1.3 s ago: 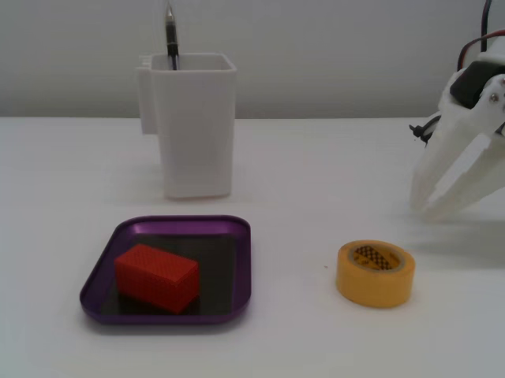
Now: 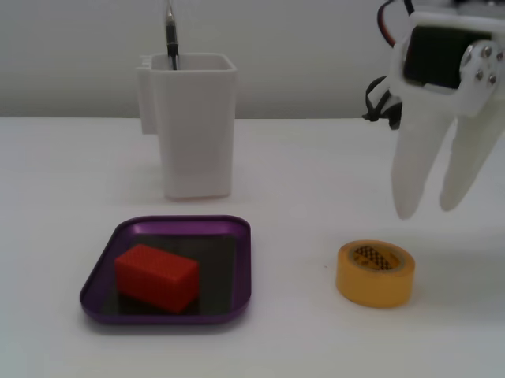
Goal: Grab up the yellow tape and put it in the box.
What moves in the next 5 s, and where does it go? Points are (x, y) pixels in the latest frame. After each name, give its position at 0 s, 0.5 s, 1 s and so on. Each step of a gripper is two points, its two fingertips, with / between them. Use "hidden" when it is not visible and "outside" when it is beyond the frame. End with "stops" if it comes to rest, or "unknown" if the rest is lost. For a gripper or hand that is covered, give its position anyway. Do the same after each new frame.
yellow tape roll: (376, 273) (376, 273) (382, 269) (317, 224) (202, 153) (174, 172) (167, 212) (163, 236) stops
white robot gripper: (405, 218)/(447, 210) (384, 261)/(426, 252) (389, 273)/(419, 268) (329, 230)/(350, 234) (216, 162)/(239, 178) (190, 172)/(217, 187) (187, 201)/(219, 211) (185, 219)/(219, 226) outside outside (397, 199)/(425, 219)

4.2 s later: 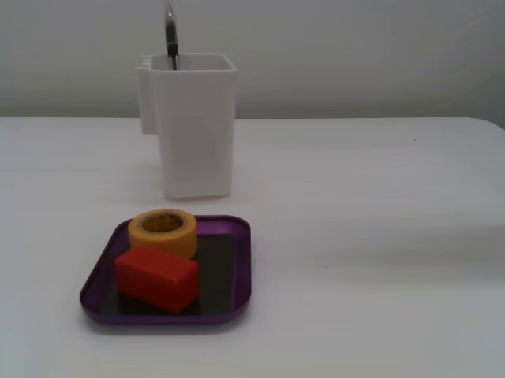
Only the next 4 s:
white robot gripper: outside outside (397, 199)/(425, 219) (428, 216)/(437, 227) stops

